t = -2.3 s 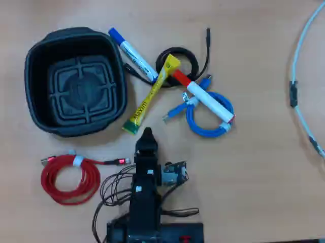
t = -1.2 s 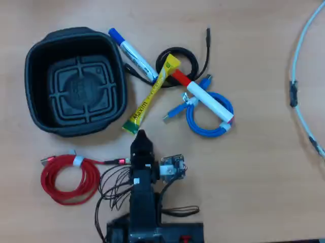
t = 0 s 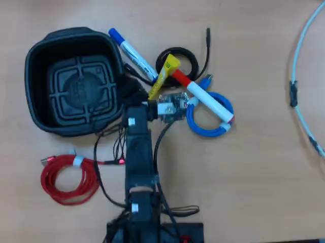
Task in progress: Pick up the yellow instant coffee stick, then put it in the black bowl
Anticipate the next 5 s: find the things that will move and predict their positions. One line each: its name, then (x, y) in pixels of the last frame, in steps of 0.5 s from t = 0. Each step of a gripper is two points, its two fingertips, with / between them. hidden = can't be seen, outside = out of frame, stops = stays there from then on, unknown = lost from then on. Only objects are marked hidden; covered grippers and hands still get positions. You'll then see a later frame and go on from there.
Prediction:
yellow instant coffee stick: (152, 94) (152, 94) (152, 94) (152, 94) (152, 94) (152, 94) (152, 94) (151, 94) (150, 95) (150, 96) (142, 93)
white marker with red cap: (204, 97) (204, 97) (204, 97) (204, 97) (204, 97) (204, 97) (204, 97) (216, 96) (246, 94) (276, 92) (279, 93)
gripper: (126, 77)/(145, 102) (143, 79)/(158, 105) (143, 84)/(158, 108) (143, 80)/(159, 102) (138, 80)/(157, 100) (140, 87)/(158, 105) (140, 89)/(158, 106) (150, 99)/(158, 107) (156, 106)/(156, 106) (150, 104)/(151, 104) (147, 96)/(147, 96)

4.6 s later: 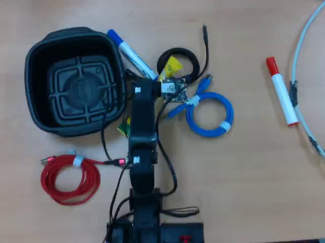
yellow instant coffee stick: (149, 96) (137, 94) (115, 99) (93, 103) (78, 93) (76, 84) (78, 82) (78, 86) stops
gripper: (149, 101)/(149, 101) (147, 96)/(147, 96) (126, 97)/(127, 97) (91, 100)/(92, 101) (75, 90)/(75, 90) (72, 76)/(72, 77) (76, 76)/(77, 77) (70, 69)/(78, 78) (71, 72)/(79, 81) (76, 81)/(85, 90) (123, 97)/(129, 108)

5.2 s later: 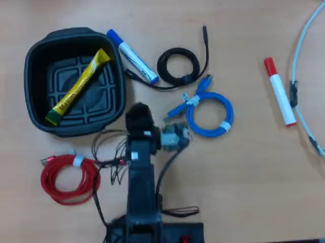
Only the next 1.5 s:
gripper: (141, 107)/(145, 118) (149, 129)/(151, 140) (151, 149)/(151, 160) (153, 153)/(152, 163)

